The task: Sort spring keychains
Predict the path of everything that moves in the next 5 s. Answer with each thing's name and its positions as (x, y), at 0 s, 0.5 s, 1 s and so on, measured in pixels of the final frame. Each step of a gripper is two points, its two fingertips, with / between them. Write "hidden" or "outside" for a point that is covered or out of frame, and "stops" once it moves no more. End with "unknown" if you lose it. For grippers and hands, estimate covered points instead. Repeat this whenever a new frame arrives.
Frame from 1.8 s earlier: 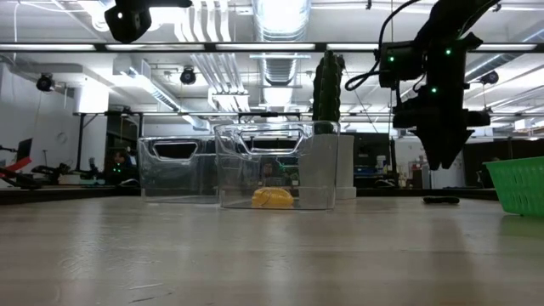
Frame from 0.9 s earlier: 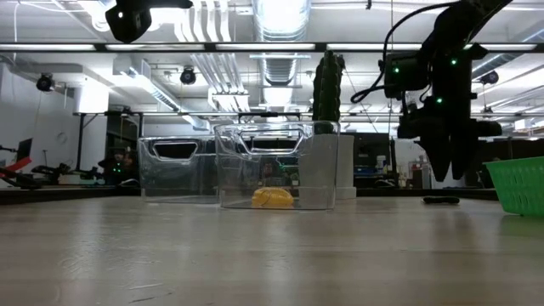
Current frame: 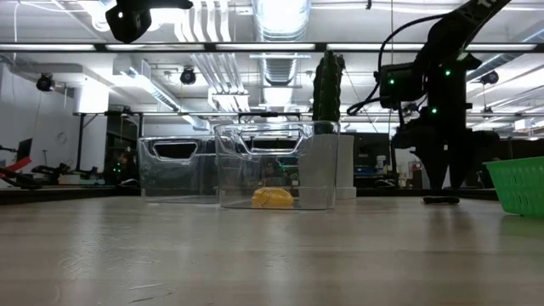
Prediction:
dark green spring keychain: (441, 201) (441, 201) (436, 201) (432, 194) (428, 167) (426, 136) (428, 97) (469, 57) (516, 27) hidden hidden
robot's right gripper: (437, 191)/(453, 190) (438, 205)/(455, 203) (439, 206)/(448, 204) (443, 201)/(443, 201) (439, 173)/(440, 173) (433, 141)/(434, 141) (441, 116)/(441, 117) (478, 59)/(478, 59) outside outside outside

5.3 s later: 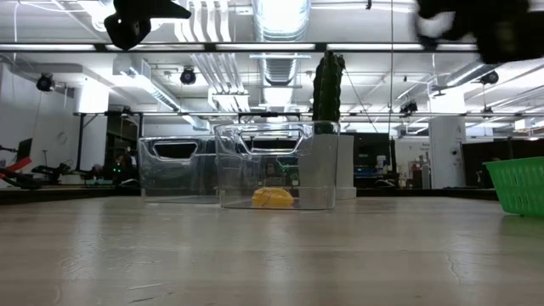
robot's left gripper: (187, 10)/outside (187, 10)/outside outside outside outside outside outside outside outside stops
robot's right gripper: (457, 40)/(458, 41) (284, 10)/(284, 11) (248, 12)/(248, 12) outside outside outside outside outside outside outside outside

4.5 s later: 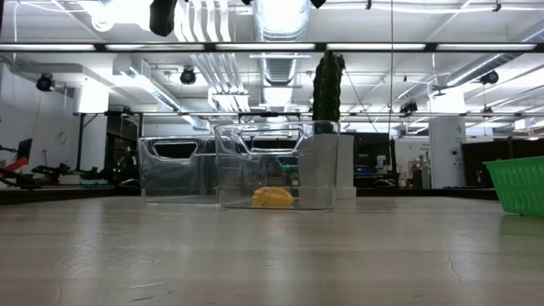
dark green spring keychain: hidden hidden (210, 57) (205, 101) (199, 150) (196, 182) (196, 184) (184, 193) stops
robot's left gripper: outside outside (215, 16)/(216, 15) (204, 98)/(204, 97) (197, 156)/(198, 156) (196, 169)/(198, 168) (195, 168)/(200, 168) (186, 138)/(192, 137) (152, 13)/(156, 0) outside outside
robot's right gripper: outside outside (247, 5)/(256, 13) (262, 9)/(270, 18) (263, 6)/(271, 16) (264, 2)/(271, 11) (265, 4)/(272, 12) (272, 11)/(278, 18) (276, 14)/(282, 22) (279, 17)/(285, 24) (279, 18)/(284, 24)

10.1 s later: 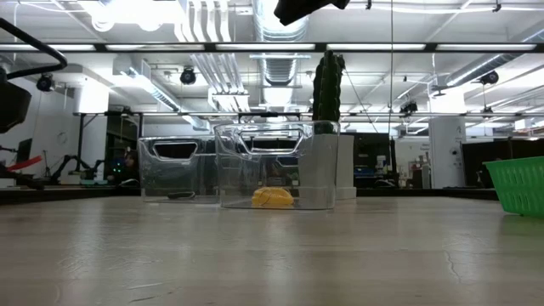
black spring keychain: hidden hidden (92, 1) hidden hidden hidden (194, 37) (203, 114) (202, 159) (199, 174) (198, 177)
robot's left gripper: outside outside (93, 9)/(93, 9) outside outside outside (210, 41)/(210, 41) (201, 108)/(201, 108) (205, 158)/(205, 158) (202, 174)/(203, 174) (202, 174)/(203, 173)
robot's right gripper: (279, 17)/(284, 24) (279, 17)/(284, 23) (280, 18)/(284, 23) (287, 24)/(291, 29) stops

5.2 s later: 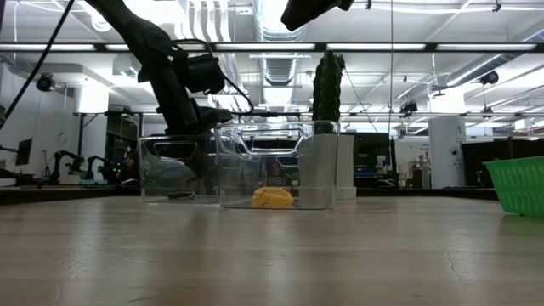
black spring keychain: (198, 178) (203, 191) (204, 196) stops
robot's left gripper: (202, 174)/(204, 173) (199, 163)/(208, 159) (146, 72)/(154, 61) (15, 78)/(26, 68) outside outside outside outside outside outside (22, 133)/(22, 133)

